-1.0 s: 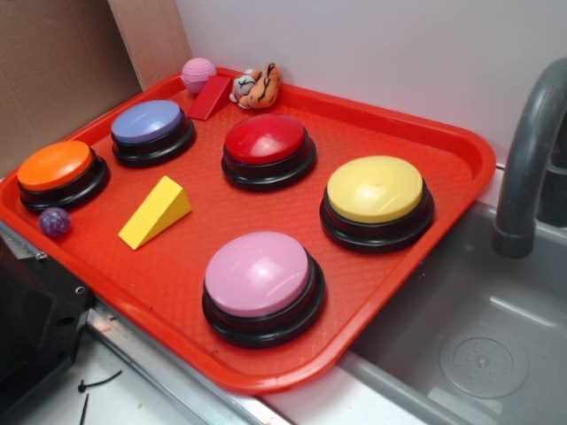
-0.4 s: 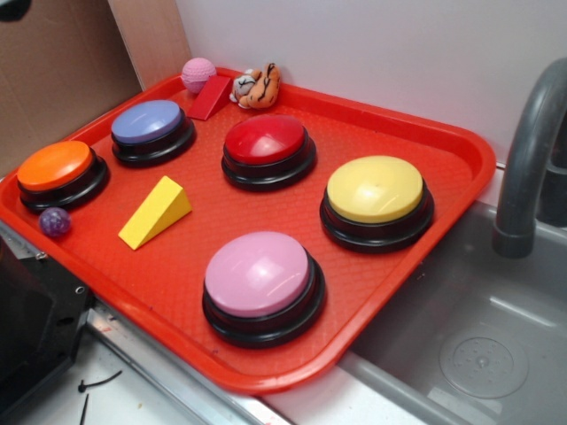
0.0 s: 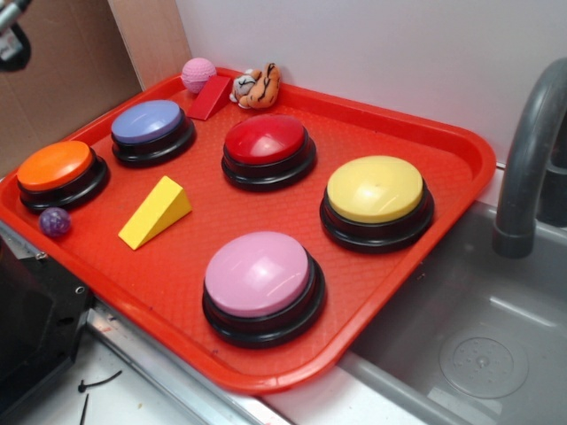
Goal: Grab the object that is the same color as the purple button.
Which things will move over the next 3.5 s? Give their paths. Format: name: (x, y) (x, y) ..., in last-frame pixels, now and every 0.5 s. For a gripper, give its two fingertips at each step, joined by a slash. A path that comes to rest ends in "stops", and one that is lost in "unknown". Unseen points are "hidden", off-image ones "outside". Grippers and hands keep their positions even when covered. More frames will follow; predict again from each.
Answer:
small purple ball: (55, 222) (55, 222) (55, 222) (55, 222) (57, 222) (55, 202) (49, 170) (44, 144)
black robot gripper: (8, 67)/(0, 64) (33, 149)/(0, 142) (48, 205)/(0, 197) (74, 221)/(12, 210) (85, 224)/(31, 214) (76, 201)/(34, 195) (69, 166)/(28, 163) (63, 138)/(23, 138)

